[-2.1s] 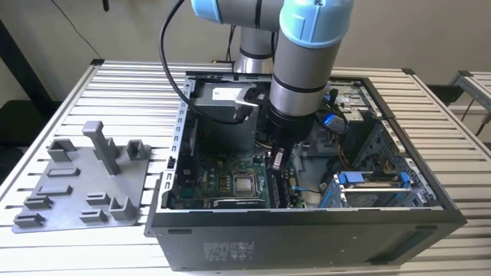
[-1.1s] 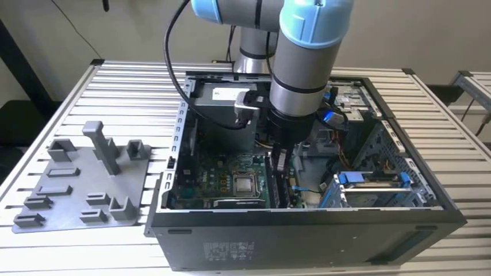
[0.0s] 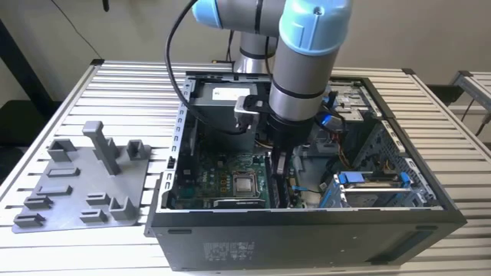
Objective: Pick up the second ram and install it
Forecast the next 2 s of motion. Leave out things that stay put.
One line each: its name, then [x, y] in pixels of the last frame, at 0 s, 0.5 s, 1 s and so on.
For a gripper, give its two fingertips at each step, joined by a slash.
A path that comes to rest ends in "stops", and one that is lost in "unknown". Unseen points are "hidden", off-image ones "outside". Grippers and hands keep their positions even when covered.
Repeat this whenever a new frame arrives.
gripper: [276, 176]/[276, 176] [276, 177]/[276, 178] [276, 178]/[276, 178] [277, 172]/[277, 172] [279, 165]/[279, 165]

